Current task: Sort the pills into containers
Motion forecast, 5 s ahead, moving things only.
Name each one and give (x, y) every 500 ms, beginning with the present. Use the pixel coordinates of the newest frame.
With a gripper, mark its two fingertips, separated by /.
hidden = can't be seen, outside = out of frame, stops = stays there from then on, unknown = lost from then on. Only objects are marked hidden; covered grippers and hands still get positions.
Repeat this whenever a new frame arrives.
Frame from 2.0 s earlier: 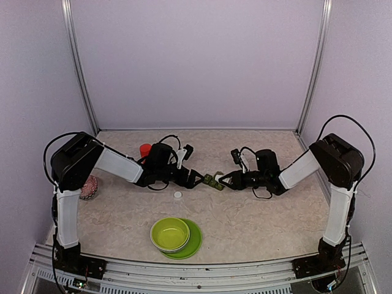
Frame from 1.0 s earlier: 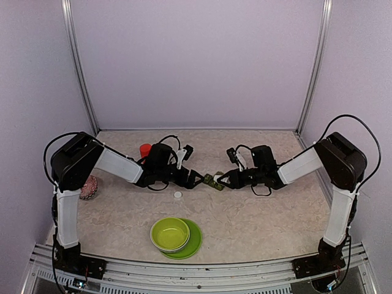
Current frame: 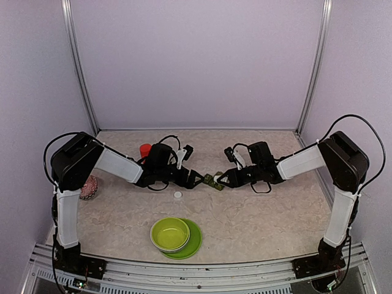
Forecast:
white pill bottle: (223, 179) (223, 179) (223, 178) (223, 177) (222, 178) (222, 180) (223, 182) (226, 179) (237, 164) (248, 160) (250, 163)
robot's left gripper: (188, 172)/(203, 179) (188, 172)/(203, 179) (188, 172)/(203, 179) (188, 172)/(203, 179) (188, 172)/(203, 179) (188, 172)/(203, 179) (188, 172)/(202, 179) (187, 172)/(202, 179) (184, 169)/(200, 175) (169, 171)/(188, 177) (164, 183)/(181, 190)
robot's right gripper: (218, 181)/(223, 180) (218, 181)/(222, 180) (218, 181)/(223, 180) (218, 180)/(223, 179) (217, 180)/(222, 178) (217, 183)/(222, 181) (219, 186)/(224, 183) (222, 180)/(226, 177) (233, 166)/(235, 162) (251, 160)/(250, 155) (248, 165)/(247, 161)

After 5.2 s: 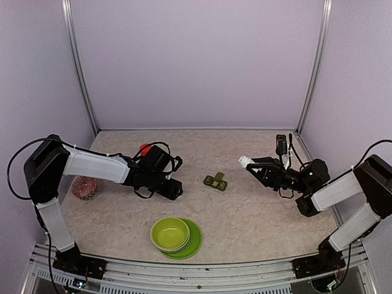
white pill bottle: (249, 164) (249, 164) (248, 163) (246, 162) (242, 162) (236, 165) (231, 167) (228, 167) stops
small white bottle cap: (178, 195) hidden hidden hidden (199, 175) (206, 163) (213, 162) (216, 161) stops
robot's left gripper: (168, 187)/(182, 193) (172, 192)/(182, 197) (176, 193)/(181, 195) (181, 192)/(186, 194) (196, 173)/(200, 175) (203, 166)/(206, 168) (211, 157)/(213, 159) (214, 161)/(216, 163) stops
robot's right gripper: (248, 166)/(247, 162) (248, 166)/(247, 162) (247, 166)/(246, 161) (245, 164)/(244, 160) (240, 164)/(239, 160) (234, 169)/(233, 163) (228, 171)/(227, 165) (225, 171)/(224, 165) stops

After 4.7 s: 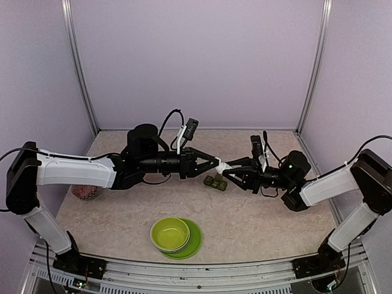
robot's left gripper: (216, 161)/(218, 163) (215, 162)/(217, 164) (217, 160)/(219, 162) (217, 160)/(219, 161) (217, 160)/(219, 162) (217, 163)/(220, 166) (213, 166)/(218, 172) (215, 159)/(223, 164) (217, 157)/(226, 162) stops

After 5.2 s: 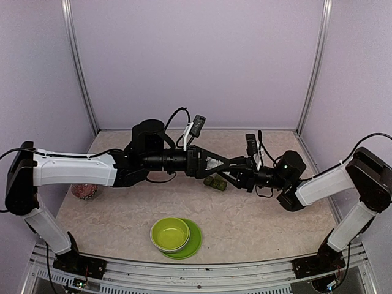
robot's left gripper: (219, 158)/(229, 163) (219, 158)/(229, 163) (218, 156)/(229, 161) (215, 155)/(226, 160) (215, 157)/(226, 162) (216, 156)/(226, 161) (213, 156)/(224, 161) (213, 157)/(224, 162) (213, 158)/(224, 163) (202, 152)/(212, 154) (206, 161)/(212, 162)
robot's right gripper: (218, 171)/(217, 165) (216, 172)/(215, 166) (214, 172)/(214, 167) (219, 163)/(220, 157) (215, 169)/(216, 163) (211, 173)/(212, 166) (216, 164)/(218, 158) (216, 164)/(218, 158) (212, 169)/(214, 162) (217, 169)/(220, 161) (219, 171)/(221, 162)

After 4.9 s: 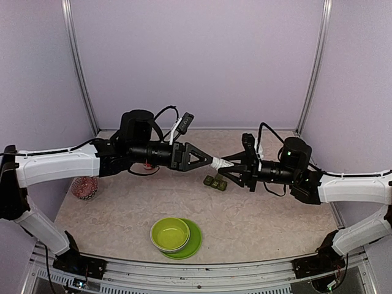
small white bottle cap: (214, 162) (214, 161) (214, 161) (211, 159) (212, 155) (216, 154) (215, 157) (215, 157) (214, 157) (212, 154) (208, 161)
robot's left gripper: (204, 160)/(212, 160) (211, 164)/(216, 163) (213, 165)/(215, 165) (212, 162)/(213, 168) (198, 146)/(204, 168) (207, 151)/(215, 152) (214, 156)/(218, 155) (215, 158)/(217, 157) (216, 158)/(217, 159) (215, 153)/(214, 158) (214, 161)/(212, 168)
robot's right gripper: (219, 170)/(221, 162) (218, 169)/(220, 160) (218, 169)/(220, 161) (217, 168)/(216, 162) (220, 161)/(220, 156) (222, 161)/(225, 153) (220, 165)/(222, 156) (219, 166)/(222, 157) (217, 166)/(219, 159) (216, 162)/(214, 157) (218, 167)/(213, 166)

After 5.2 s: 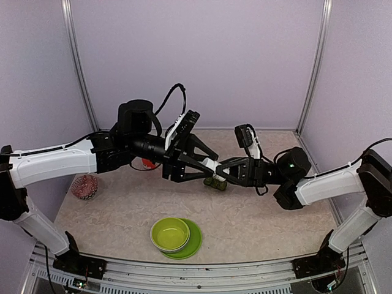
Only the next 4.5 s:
white pill bottle: (217, 168) (218, 162) (221, 158) (221, 159) (222, 158) (219, 162) (220, 166) (220, 165) (220, 162) (220, 159)
small white bottle cap: (207, 164) (207, 159) (211, 157) (212, 158) (212, 157) (209, 159) (208, 163) (209, 162) (210, 159) (210, 156)
robot's left gripper: (218, 159)/(213, 175) (209, 149)/(212, 161) (210, 156)/(215, 156) (210, 157)/(215, 156) (209, 157)/(212, 156) (209, 160)/(210, 161) (210, 163)/(209, 169) (210, 162)/(209, 168) (213, 161)/(211, 181) (204, 156)/(208, 164)
robot's right gripper: (217, 168)/(211, 167) (214, 161)/(214, 156) (213, 167)/(215, 157) (214, 165)/(218, 155) (214, 164)/(218, 154) (212, 168)/(216, 159) (213, 170)/(213, 166) (214, 169)/(213, 165) (212, 170)/(212, 166) (218, 163)/(219, 156)

